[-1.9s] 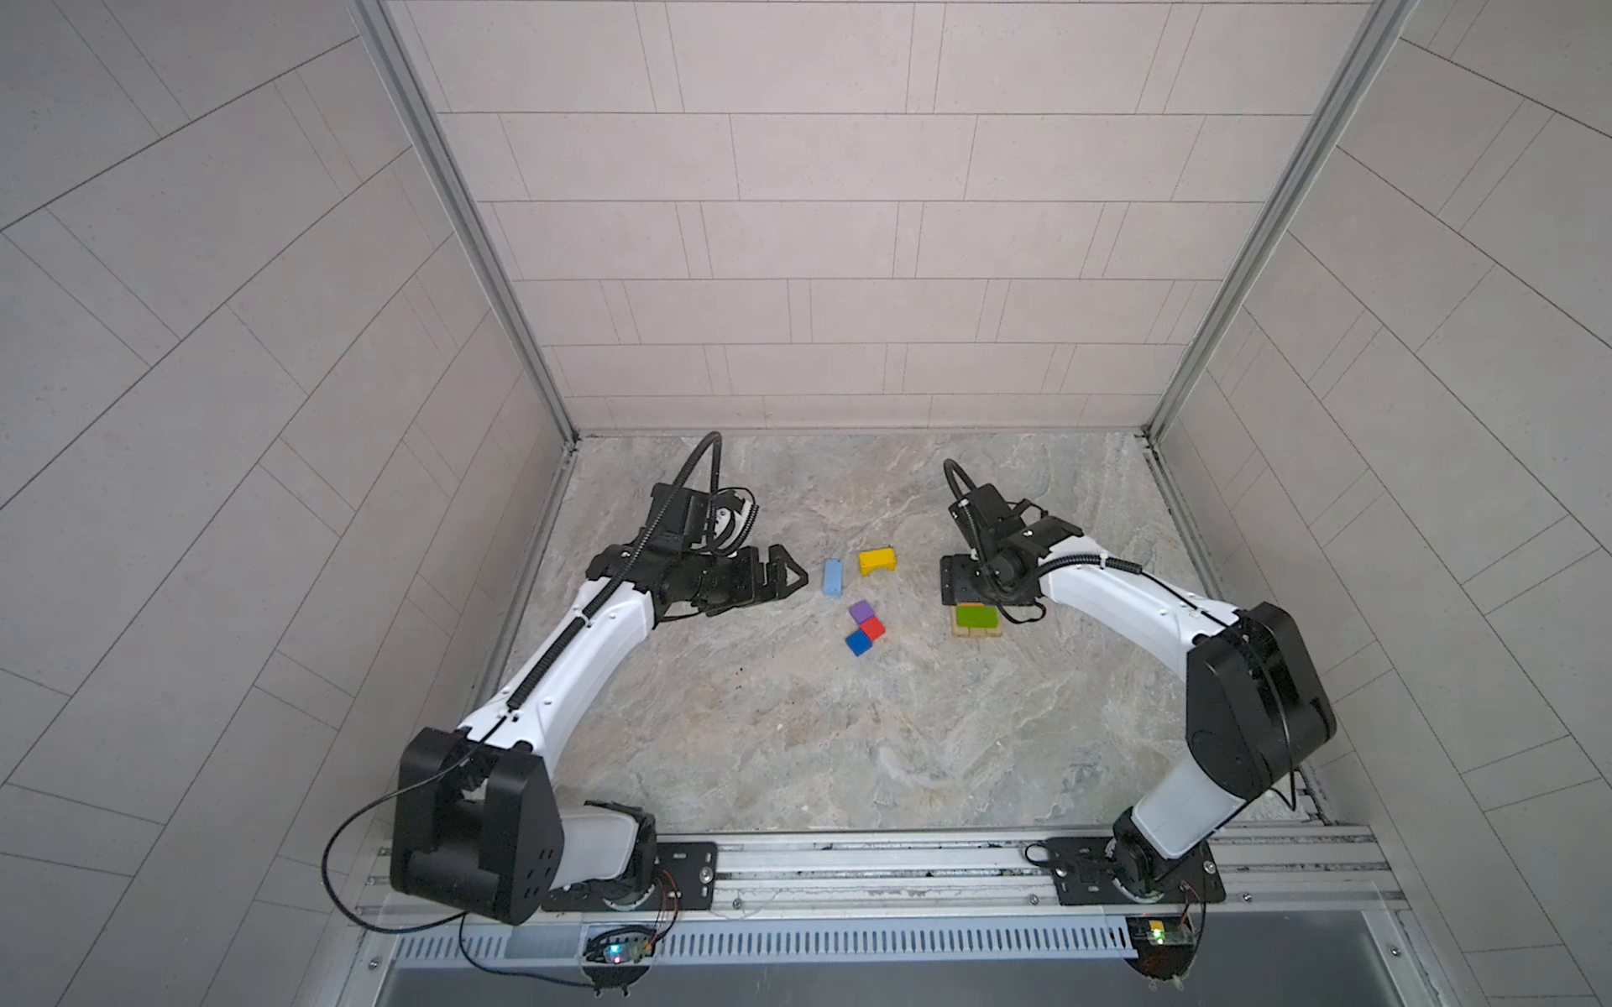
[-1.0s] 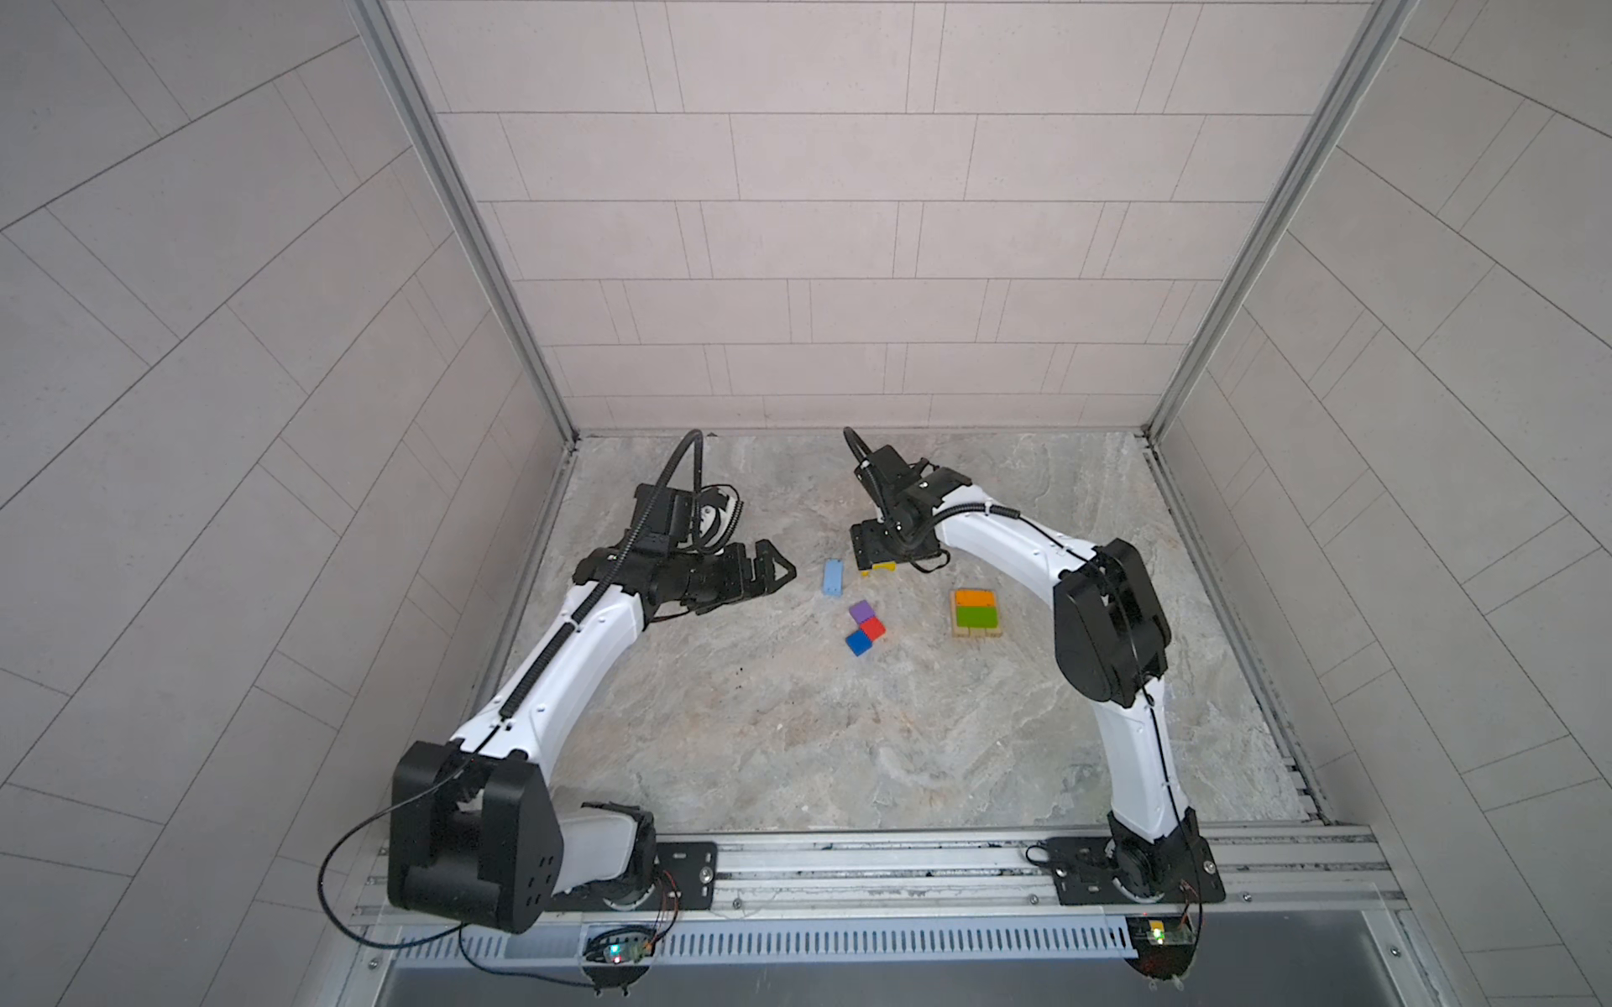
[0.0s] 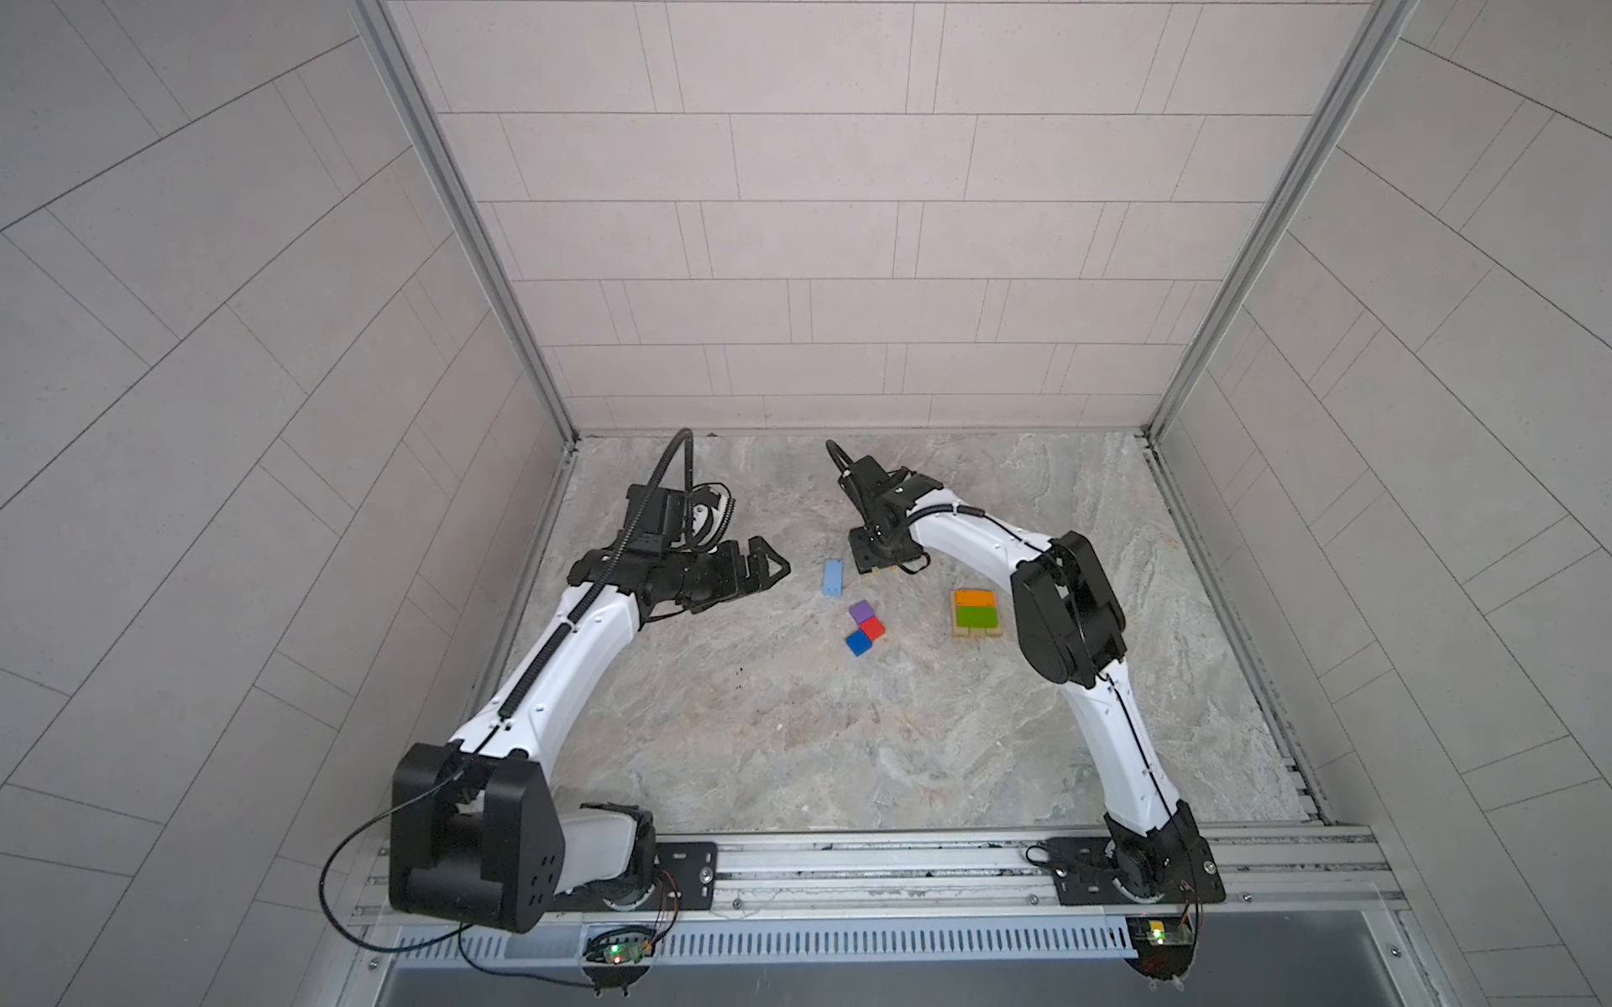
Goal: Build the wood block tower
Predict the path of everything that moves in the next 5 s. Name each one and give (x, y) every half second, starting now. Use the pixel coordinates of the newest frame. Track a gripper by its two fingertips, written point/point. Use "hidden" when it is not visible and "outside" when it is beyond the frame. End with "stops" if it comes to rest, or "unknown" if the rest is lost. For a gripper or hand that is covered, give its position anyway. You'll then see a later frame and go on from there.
right gripper: (861, 566)/(892, 559) (884, 592)/(909, 577) (894, 607)/(919, 589) (887, 599)/(917, 582) (890, 582)/(924, 578) (887, 597)/(922, 599) stops

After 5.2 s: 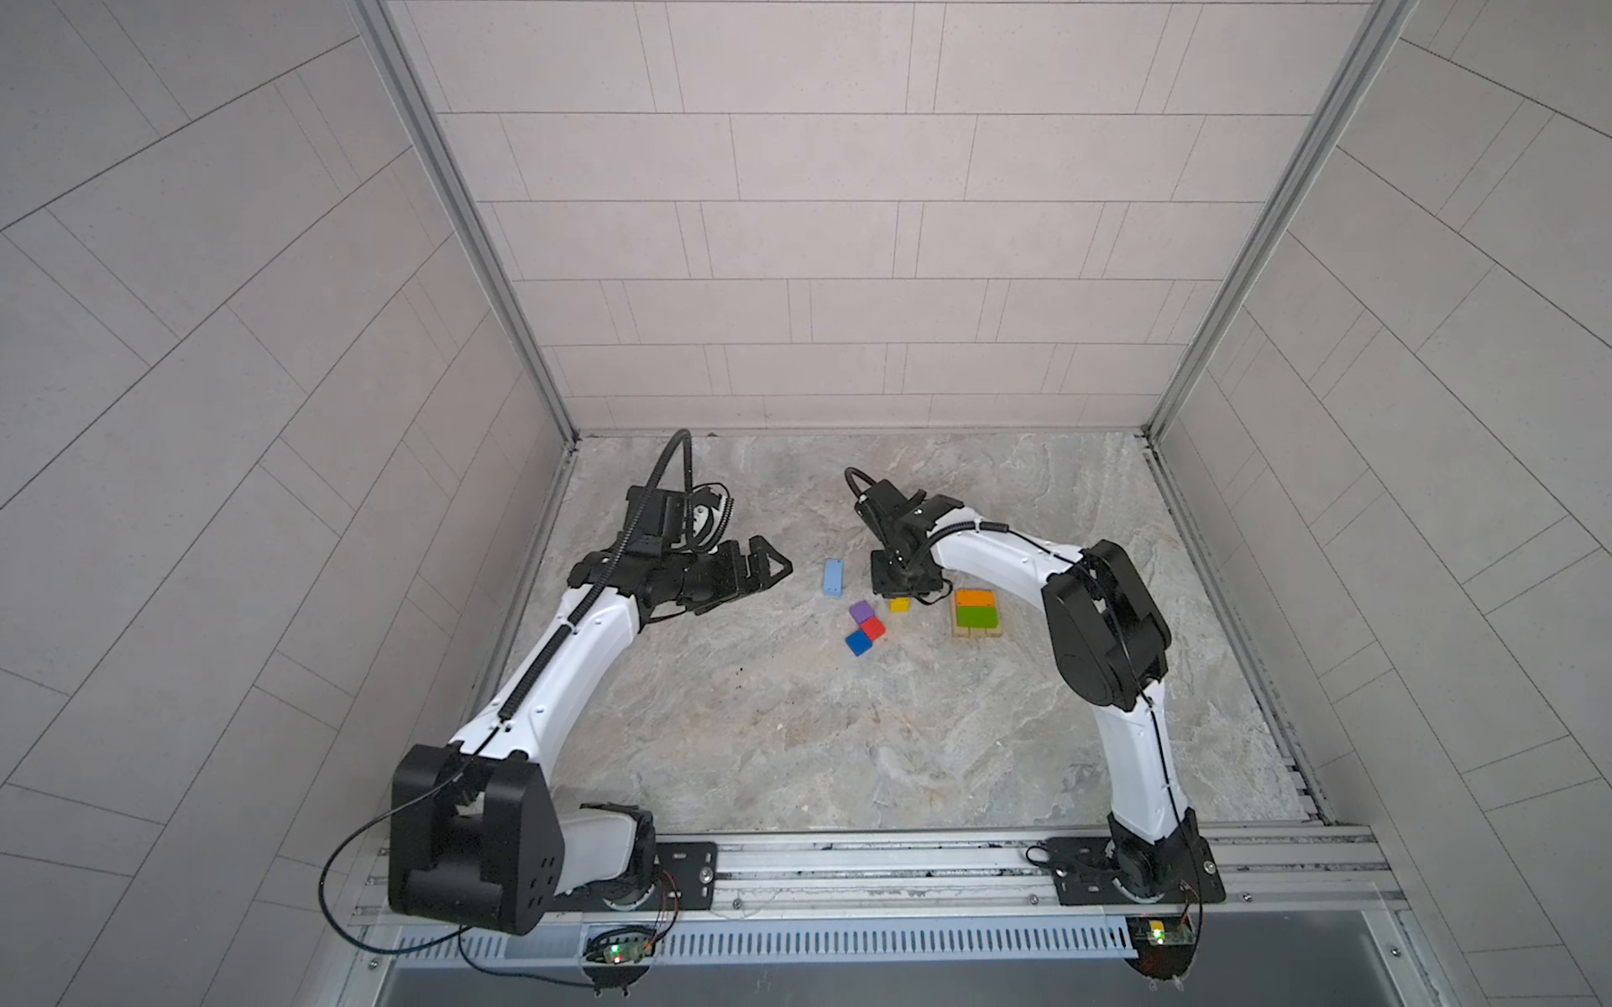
yellow rectangular block: (899, 594) (909, 584) (965, 587) (972, 592) (978, 598) stops
right gripper: (887, 592)/(912, 594) (894, 584)/(919, 584) (952, 587)/(977, 587) (959, 592)/(984, 592) (965, 598)/(990, 598) stops

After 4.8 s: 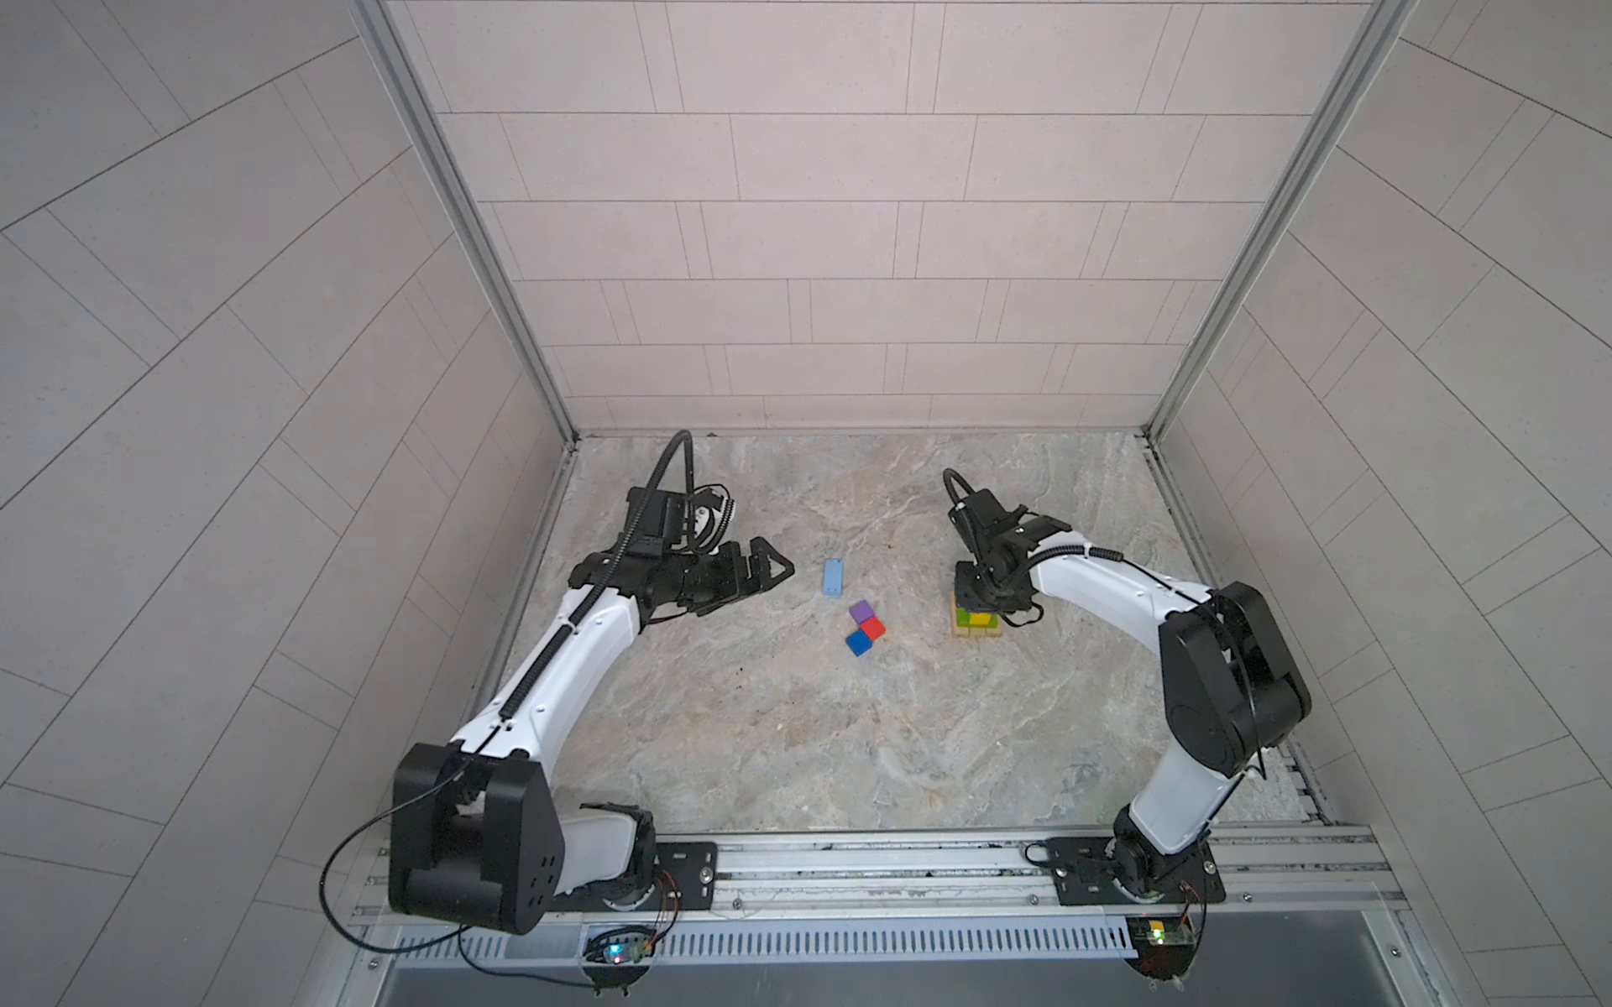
right gripper: (967, 607)/(992, 607) (967, 607)/(992, 607) (967, 607)/(992, 607) (967, 607)/(992, 607) (967, 607)/(992, 607) (967, 597)/(998, 597) (942, 561)/(977, 561) (880, 572)/(913, 572) (831, 580)/(864, 580) (815, 584)/(849, 584) (820, 584)/(847, 584)

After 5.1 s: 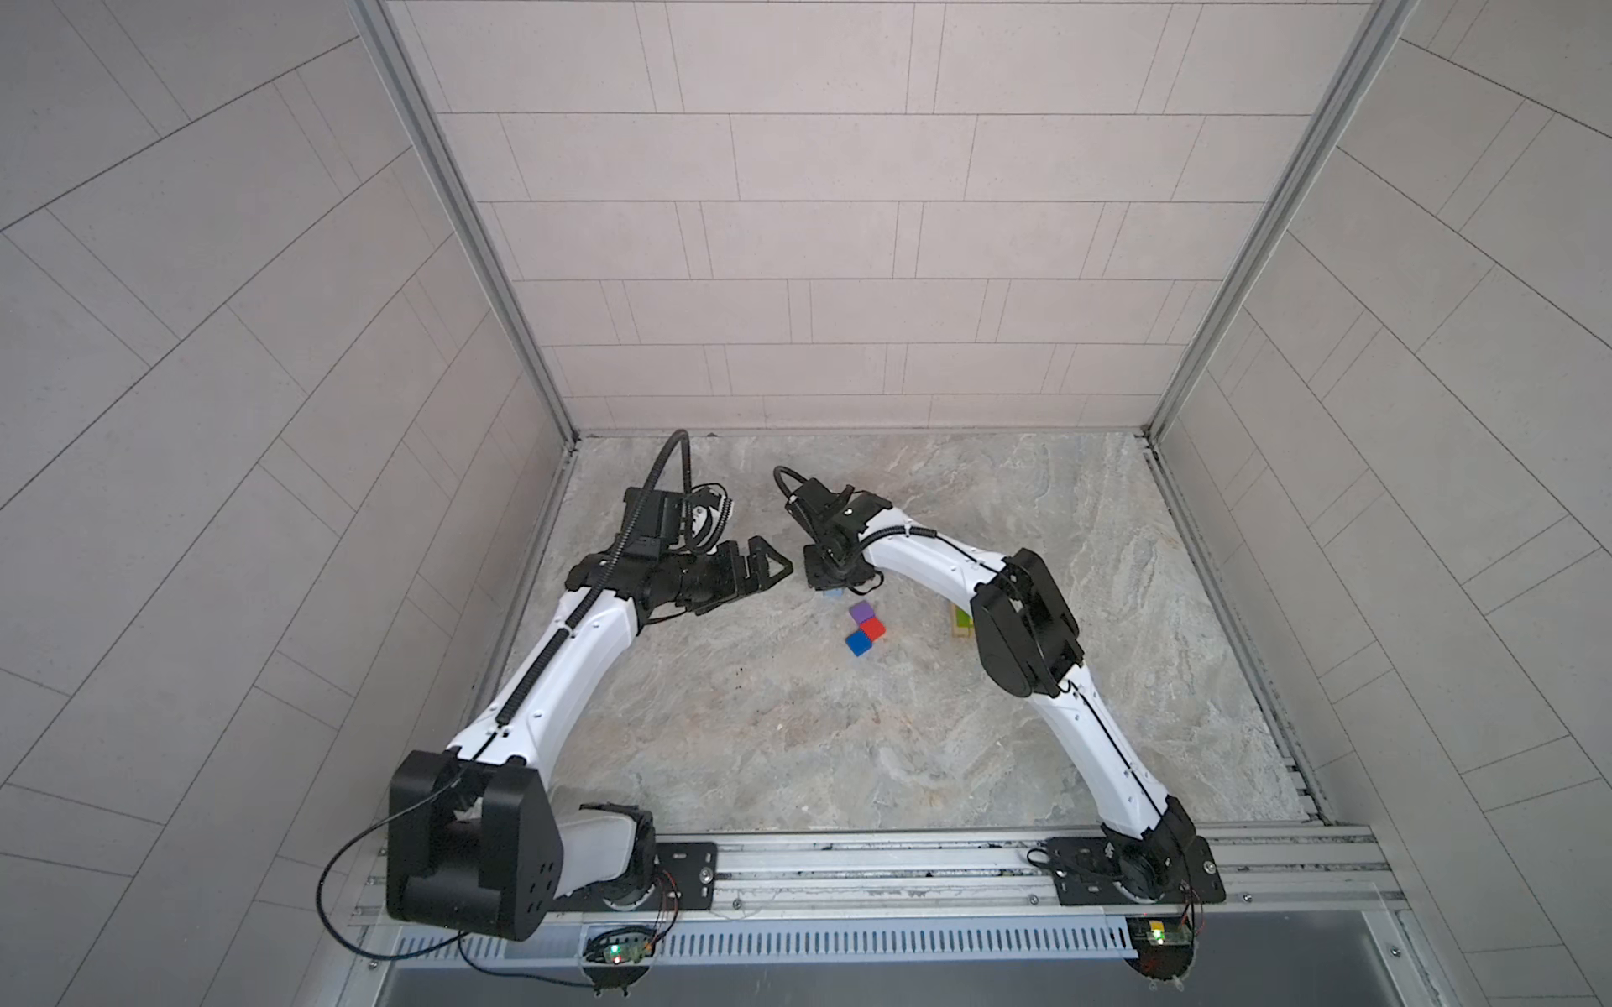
light blue rectangular block: (834, 579) (834, 579) (861, 554) (931, 559) (976, 568) (986, 585) (989, 593) stops
right gripper: (821, 584)/(846, 584) (821, 584)/(846, 584) (848, 562)/(874, 559) (918, 566)/(943, 565) (964, 575)/(989, 575) (973, 590)/(999, 590) (976, 597)/(1001, 597) stops

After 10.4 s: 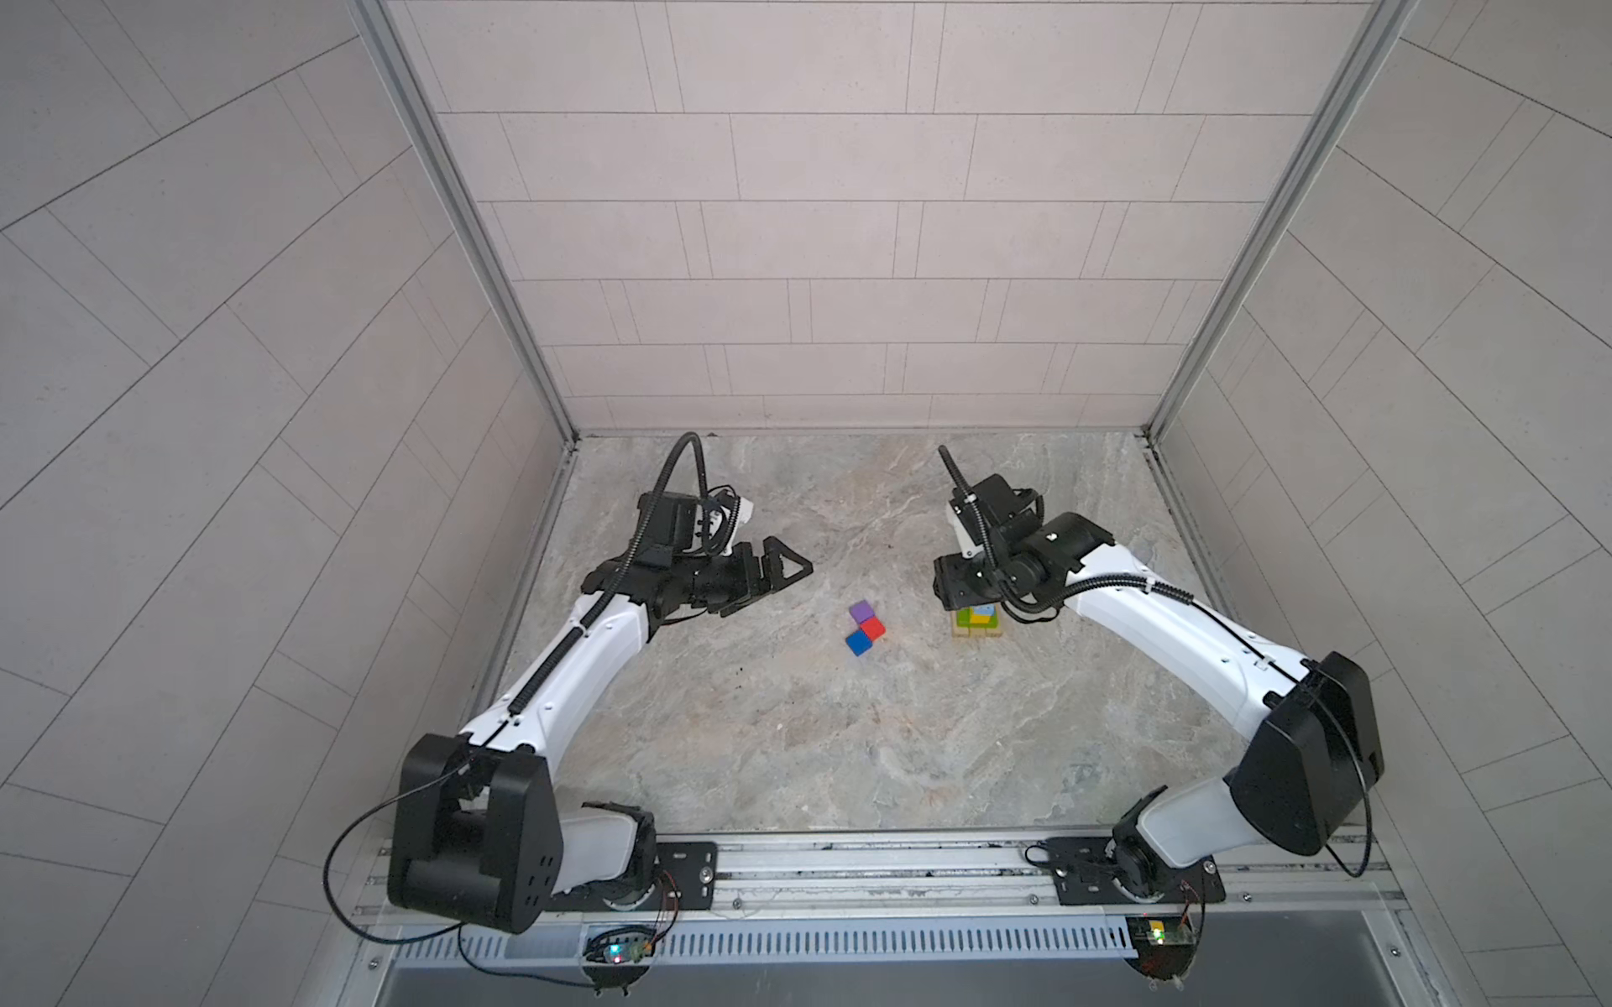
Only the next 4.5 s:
right gripper: (947, 607)/(980, 602) (894, 646)/(923, 635) (856, 670)/(884, 655) (852, 668)/(880, 653) (844, 659)/(874, 644) (846, 658)/(872, 643) (846, 657)/(871, 642) (848, 657)/(871, 642) (862, 645)/(885, 632) (896, 616)/(919, 609)

